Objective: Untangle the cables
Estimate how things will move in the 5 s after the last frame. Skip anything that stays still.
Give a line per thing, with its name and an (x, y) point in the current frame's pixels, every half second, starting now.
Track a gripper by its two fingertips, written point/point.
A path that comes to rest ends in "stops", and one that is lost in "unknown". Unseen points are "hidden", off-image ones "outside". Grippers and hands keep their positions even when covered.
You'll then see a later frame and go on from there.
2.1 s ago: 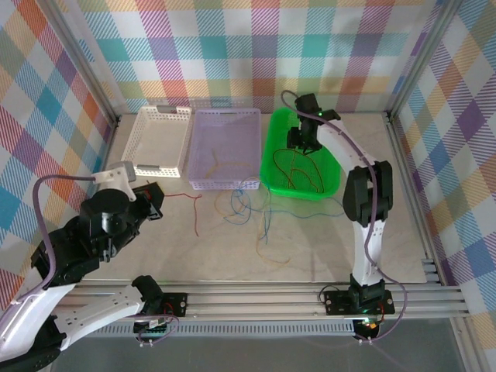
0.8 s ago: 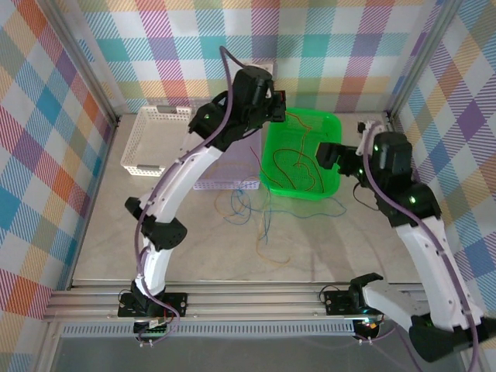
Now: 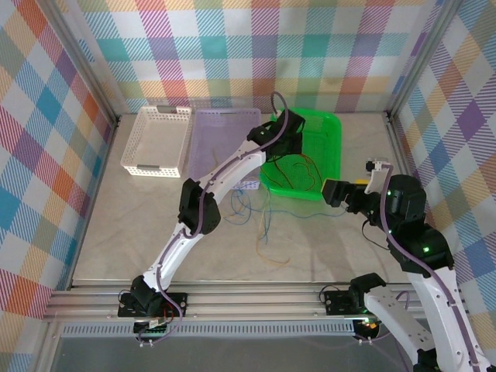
yellow cable: (250, 221) (250, 221) (250, 221) (250, 221) (250, 221) (250, 221) (250, 219) (248, 207) (246, 197) (242, 157) (229, 146)
robot's left gripper: (293, 144)/(293, 144) (291, 145)/(304, 145) (291, 147)/(315, 148) (268, 123)/(297, 121) (229, 162)/(258, 160) (191, 201)/(218, 194) (172, 226)/(197, 217) (173, 230)/(198, 221) (183, 230)/(206, 220) (181, 231)/(203, 221) (172, 236)/(195, 226)
robot's right gripper: (327, 180)/(354, 181) (325, 182)/(352, 183) (324, 183)/(351, 183) (322, 186)/(349, 187) (289, 207)/(313, 204) (254, 220)/(274, 215) (259, 212)/(264, 211) (262, 198)/(263, 197) (253, 174)/(253, 174) (239, 124)/(240, 124) (230, 102)/(230, 102)

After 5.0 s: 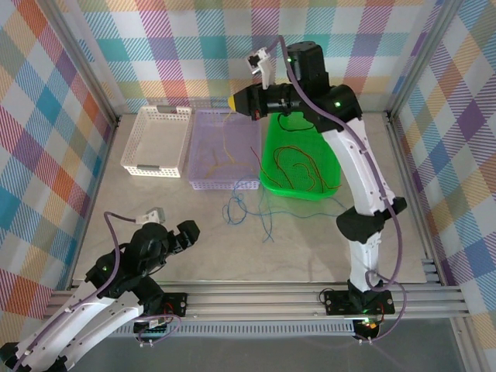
yellow cable: (229, 146) (226, 139) (222, 149) (224, 154) stops
blue cable: (247, 211) (247, 211) (247, 211) (247, 211) (247, 211) (247, 211) (247, 211) (247, 211) (247, 210) (247, 207) (246, 199)
blue cable: (251, 212) (251, 212) (251, 212) (251, 212) (251, 212) (251, 212) (251, 212) (251, 212) (251, 211) (252, 209) (250, 199)
robot's left gripper: (172, 236)/(195, 226) (168, 240)/(191, 229) (168, 241)/(192, 230) (169, 241)/(193, 231) (169, 242)/(193, 232) (171, 242)/(194, 231) (175, 242)/(198, 231) (178, 241)/(200, 230) (180, 240)/(202, 229) (181, 240)/(203, 229) (189, 233)/(209, 222)
robot's right gripper: (229, 102)/(230, 102) (228, 95)/(229, 95) (228, 109)/(228, 109) (224, 128)/(226, 129) (220, 130)/(233, 131) (247, 144)/(265, 141) (260, 190)/(277, 187) (259, 193)/(275, 188) (255, 207)/(271, 202) (260, 202)/(261, 201) (249, 172)/(249, 172)

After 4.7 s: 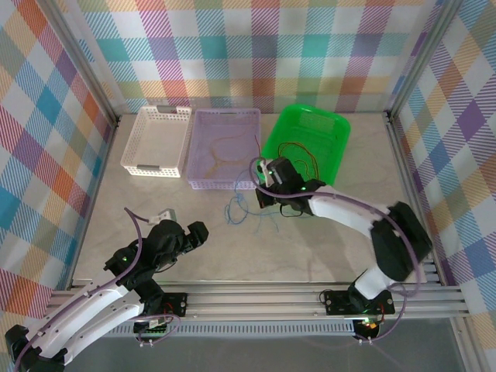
blue cable: (247, 206) (245, 194) (242, 199) (239, 205) (232, 210) (224, 214) (210, 215) (184, 202) (158, 188) (149, 184) (152, 183)
blue cable: (252, 208) (248, 193) (246, 198) (244, 204) (242, 220) (239, 239) (224, 254) (211, 256) (204, 257) (195, 258) (188, 258)
blue cable: (288, 209) (285, 203) (284, 206) (283, 209) (282, 214) (281, 218) (281, 222) (279, 221) (264, 220) (251, 222) (243, 223)
robot's left gripper: (181, 240)/(203, 229) (195, 226)/(213, 215) (214, 211)/(221, 204) (237, 224)/(244, 225) (246, 227)/(248, 228) (236, 224)/(236, 224) (188, 198)/(188, 198) (151, 169)/(151, 169) (117, 139)/(117, 139) (97, 127)/(98, 127) (126, 127)/(126, 127)
robot's right gripper: (258, 193)/(258, 193) (245, 175)/(245, 175) (238, 185)/(238, 185) (235, 188)/(235, 188) (234, 190)/(235, 190) (236, 195)/(238, 194) (245, 204)/(252, 200) (239, 221)/(249, 216) (229, 231)/(239, 226) (226, 228)/(236, 223) (182, 255)/(189, 243)

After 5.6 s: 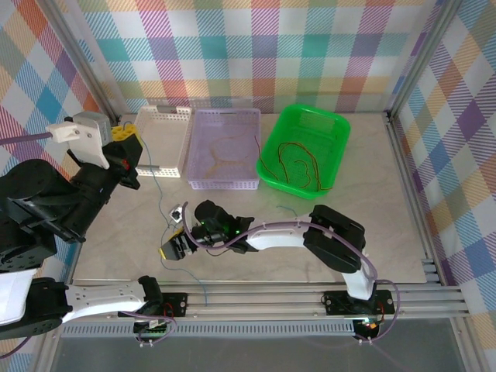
blue cable: (156, 181) (156, 180) (167, 175) (133, 164) (106, 151) (162, 134) (176, 130) (161, 126) (159, 122) (143, 126) (119, 132)
blue cable: (179, 259) (179, 259) (204, 252) (240, 241) (274, 232) (286, 214) (283, 206) (275, 210) (271, 210) (268, 207) (267, 208)
blue cable: (234, 225) (234, 225) (252, 224) (275, 218) (295, 214) (301, 220) (301, 225) (299, 226) stops
robot's left gripper: (139, 127)/(139, 127) (143, 124)/(143, 125) (133, 121)/(133, 121) (92, 99)/(92, 99) (80, 81)/(80, 81) (130, 82)/(130, 82) (139, 60)/(139, 60) (122, 51)/(122, 51) (106, 57)/(107, 57) (90, 31)/(90, 31) (98, 49)/(98, 49)
robot's right gripper: (160, 251)/(170, 241) (156, 246)/(161, 242) (204, 242)/(204, 242) (261, 214)/(261, 214) (290, 215)/(290, 215) (291, 196)/(291, 196) (288, 199)/(288, 199) (282, 198)/(283, 198) (276, 197)/(276, 197) (273, 197)/(273, 197) (271, 197)/(271, 197)

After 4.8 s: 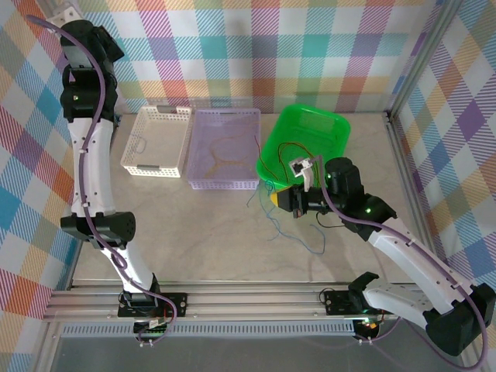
blue cable: (128, 130) (120, 131) (122, 130) (124, 128) (139, 129) (161, 132) (167, 143) (168, 144) stops
blue cable: (267, 206) (264, 206) (261, 205) (261, 205) (260, 205) (260, 205) (258, 197) (255, 191) (253, 186) stops
blue cable: (295, 227) (294, 227) (294, 227) (294, 227) (294, 227) (294, 227) (291, 224) (291, 222) (290, 219) (285, 217) (276, 216)
robot's left gripper: (89, 35)/(89, 35) (117, 67)/(117, 67) (136, 65)/(136, 65) (123, 42)/(123, 42) (134, 43)/(134, 42) (153, 76)/(153, 76) (169, 121)/(169, 121) (161, 134)/(181, 123) (165, 141)/(183, 128) (224, 168)/(237, 158) (242, 176)/(248, 168)
robot's right gripper: (272, 197)/(272, 197) (268, 197)/(269, 197) (267, 197)/(267, 197) (265, 198)/(266, 198) (265, 198)/(265, 198) (265, 199)/(266, 199) (265, 187)/(265, 186) (266, 186)/(266, 186) (263, 180)/(263, 180) (251, 160)/(251, 160) (249, 163)/(249, 163)

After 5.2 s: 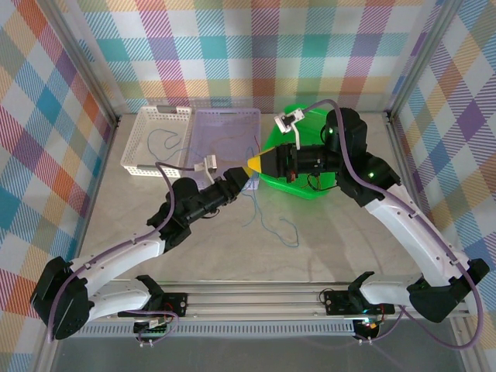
blue cable: (249, 189) (249, 188) (248, 191) (246, 194) (242, 208) (231, 215) (230, 214) (229, 213) (228, 211) (215, 204) (190, 192)
blue cable: (272, 215) (272, 215) (271, 219) (271, 220) (272, 226) (265, 232) (264, 232) (263, 232) (264, 232) (275, 231) (294, 230)
robot's left gripper: (248, 179)/(252, 172) (243, 187)/(247, 181) (238, 185)/(243, 179) (234, 180)/(234, 180) (225, 174)/(225, 174) (224, 165)/(224, 165) (218, 150)/(218, 150) (217, 151)/(217, 151) (217, 151)/(217, 151) (180, 139)/(180, 139) (137, 125)/(138, 125)
robot's right gripper: (249, 163)/(249, 163) (251, 163)/(251, 163) (250, 171)/(250, 171) (252, 178)/(252, 178) (258, 193)/(258, 193) (256, 204)/(263, 201) (245, 201)/(253, 197) (221, 209)/(229, 202) (215, 213)/(217, 210) (241, 209)/(241, 209) (266, 200)/(267, 200)

